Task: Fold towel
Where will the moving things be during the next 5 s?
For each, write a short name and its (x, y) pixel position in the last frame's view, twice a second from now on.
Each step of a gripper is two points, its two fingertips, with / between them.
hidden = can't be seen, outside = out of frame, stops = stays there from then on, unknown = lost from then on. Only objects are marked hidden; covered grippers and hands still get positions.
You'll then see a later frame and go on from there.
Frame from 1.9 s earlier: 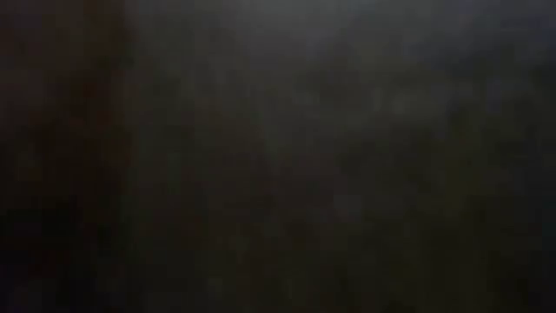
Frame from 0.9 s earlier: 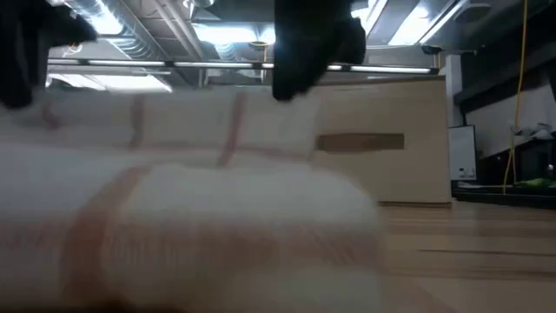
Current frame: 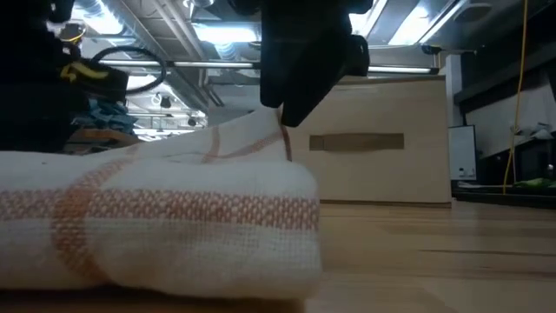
white towel with red stripes: (148, 215) (148, 215) (148, 219) (155, 209) (136, 200) (130, 198) stops
robot's left gripper: (49, 198)/(55, 203) (74, 112)/(68, 104) (52, 136)/(41, 130) (37, 189)/(33, 186) outside (28, 52)/(26, 48) outside (104, 90)/(108, 68) (100, 135)/(113, 117) (104, 154)/(113, 137) (108, 153)/(118, 136)
robot's right gripper: (263, 126)/(282, 139) (218, 58)/(249, 98) (209, 174)/(249, 193) (215, 199)/(247, 207) (180, 175)/(205, 187) (187, 73)/(207, 90) outside outside (260, 11)/(305, 38) (251, 100)/(303, 116) outside/(367, 19)

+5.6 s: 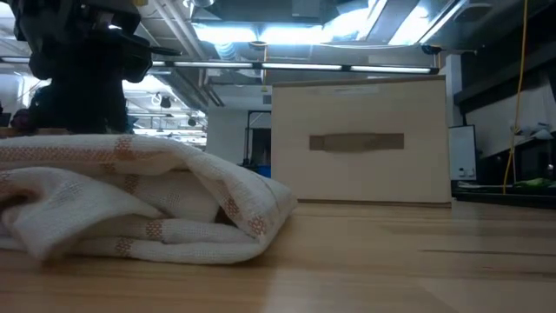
white towel with red stripes: (130, 198) (130, 198) (130, 198) (132, 199) (139, 203) (139, 203) (139, 203) (140, 205) (138, 195) (137, 178) (142, 177)
robot's left gripper: (109, 152)/(122, 133) (109, 151)/(125, 132) (101, 156)/(118, 136) (100, 194)/(120, 178) (113, 212)/(133, 194) (111, 224)/(130, 207) (110, 225)/(128, 208) (114, 223)/(131, 205) (116, 222)/(134, 203) (122, 218)/(136, 200) (130, 206)/(130, 205)
robot's right gripper: outside outside (308, 65)/(332, 104) (269, 120)/(303, 160) (216, 191)/(259, 237) (202, 199)/(244, 244) (154, 120)/(187, 173) (231, 188)/(281, 247) (241, 217)/(281, 260) (238, 219)/(271, 255) (247, 212)/(250, 215)

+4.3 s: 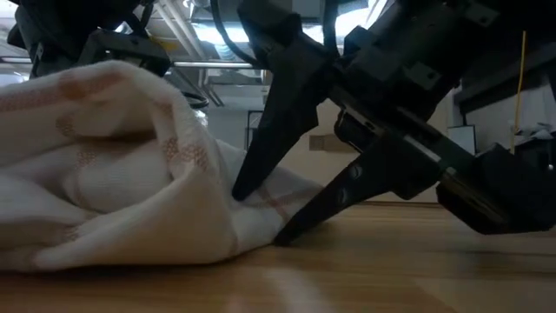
white towel with red stripes: (135, 178) (140, 177) (140, 174) (138, 158) (146, 128) (154, 99) (147, 101) (131, 125) (116, 145) (110, 150) (109, 150)
robot's left gripper: (118, 221)/(135, 201) (127, 211)/(130, 207) (153, 164)/(153, 164) (160, 146)/(160, 146) (154, 105)/(154, 105) (137, 89)/(137, 89) (114, 94)/(114, 94) (104, 104)/(104, 104) (105, 139)/(105, 139) (86, 154)/(92, 155) (82, 153)/(99, 155)
robot's right gripper: (232, 213)/(268, 253) (256, 229)/(259, 232) (233, 195)/(234, 197) (198, 156)/(198, 157) (185, 111)/(185, 112) (186, 87)/(186, 87) (179, 105)/(179, 105) (157, 111)/(157, 112) (178, 146)/(178, 146) (172, 148)/(179, 156) (157, 117)/(168, 135)

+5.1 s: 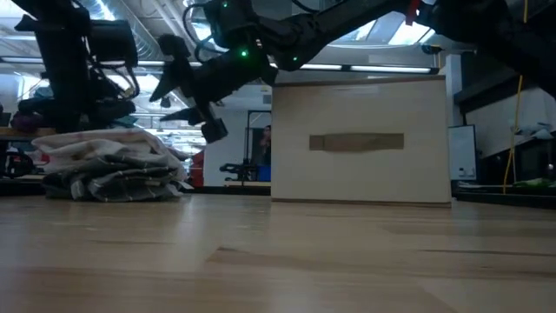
robot's left gripper: (83, 152)/(99, 154) (111, 119)/(127, 119) (118, 132)/(132, 131) (124, 127)/(132, 125) (138, 91)/(139, 91) (141, 96)/(141, 96) (144, 127)/(145, 127) (143, 136)/(143, 136) (143, 136)/(144, 136) (123, 147)/(123, 147) (125, 188)/(126, 188)
robot's right gripper: (156, 106)/(165, 124) (158, 119)/(165, 132) (139, 75)/(142, 89) (120, 69)/(125, 84) outside/(133, 3) outside outside outside outside outside outside

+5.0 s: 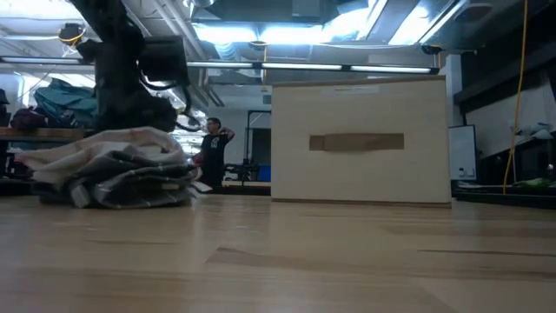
white towel with red stripes: (106, 152) (137, 139) (137, 139) (137, 139) (136, 134) (129, 134) (129, 136) (129, 136) (129, 136) (130, 136) (133, 139)
dark grey checked towel: (118, 181) (154, 184) (154, 184) (154, 184) (151, 183) (144, 183) (144, 183) (144, 183) (145, 183) stops
robot's left gripper: (125, 188)/(126, 188) (178, 164)/(178, 164) (224, 86)/(224, 86) (167, 121)/(167, 120) (166, 164)/(166, 164) (138, 173)/(139, 173) (126, 107)/(126, 106) (103, 112)/(111, 104) (100, 147)/(117, 137) (110, 177)/(128, 167) (119, 189)/(137, 178)
robot's right gripper: outside outside outside outside (247, 26)/(256, 41) (186, 98)/(200, 113) (224, 49)/(238, 64) (238, 38)/(254, 56) (235, 87)/(254, 100) (212, 116)/(231, 128) (210, 149)/(230, 158)

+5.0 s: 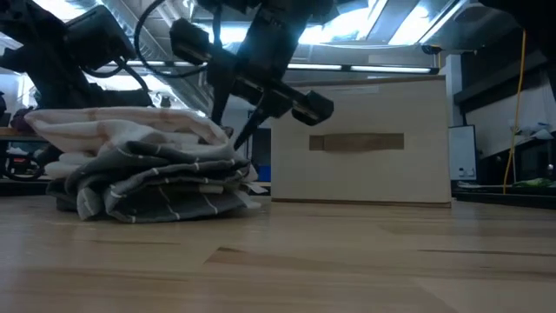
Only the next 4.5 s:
robot's left gripper: (119, 189)/(137, 178) (119, 189)/(136, 178) (118, 189)/(136, 178) (118, 189)/(135, 178) (118, 189)/(135, 178) (118, 189)/(135, 178) (118, 189)/(135, 178) (119, 189)/(138, 178) (133, 183)/(150, 169) (136, 181)/(153, 166)
robot's right gripper: (210, 149)/(230, 158) (208, 152)/(228, 162) (210, 154)/(228, 162) (193, 144)/(211, 154) (190, 141)/(216, 157) (196, 146)/(250, 172) (160, 120)/(210, 156) (207, 153)/(262, 174) (192, 164)/(248, 188) (193, 189)/(253, 211)

